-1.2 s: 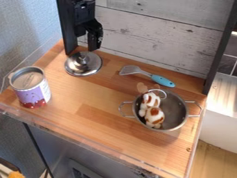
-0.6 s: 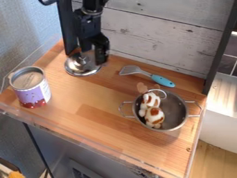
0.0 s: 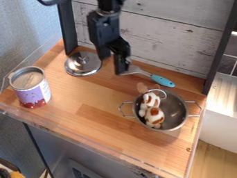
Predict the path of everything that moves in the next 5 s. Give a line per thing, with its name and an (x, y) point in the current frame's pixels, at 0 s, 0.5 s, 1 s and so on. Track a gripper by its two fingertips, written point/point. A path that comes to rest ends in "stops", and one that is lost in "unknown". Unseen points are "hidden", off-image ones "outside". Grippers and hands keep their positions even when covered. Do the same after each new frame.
white and brown plush toy: (151, 107) (151, 107) (151, 107) (152, 108) (152, 109) (143, 94) (122, 73) (104, 71) (97, 76) (97, 78) (98, 78)
black robot gripper: (118, 74)/(104, 59) (146, 93)/(132, 75) (159, 107)/(149, 87) (158, 109)/(150, 92) (157, 106)/(151, 95) (146, 89)/(140, 79) (123, 68)/(118, 58) (104, 68)/(99, 59) (99, 75)/(92, 64) (100, 75)/(88, 62) (101, 72)/(87, 58)

